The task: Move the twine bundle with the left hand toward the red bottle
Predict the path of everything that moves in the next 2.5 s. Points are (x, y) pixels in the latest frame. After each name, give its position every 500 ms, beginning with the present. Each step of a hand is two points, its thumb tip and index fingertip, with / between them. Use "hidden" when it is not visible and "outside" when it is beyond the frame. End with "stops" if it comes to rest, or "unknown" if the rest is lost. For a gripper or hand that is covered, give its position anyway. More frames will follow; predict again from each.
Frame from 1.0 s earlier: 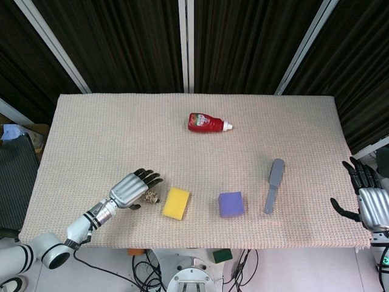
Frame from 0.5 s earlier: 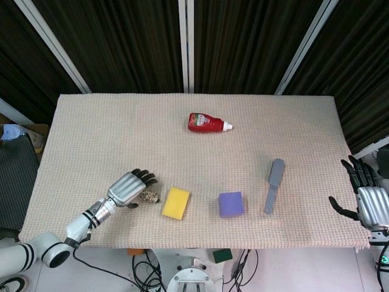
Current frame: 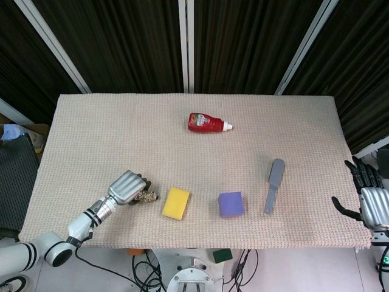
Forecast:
twine bundle: (139, 195) (160, 173) (187, 154) (201, 155) (204, 158) (204, 158)
left robot hand: (138, 201)/(148, 187) (161, 180)/(168, 166) (187, 162)/(193, 147) (200, 162)/(209, 145) (184, 166)/(202, 132) (131, 163)/(142, 122)

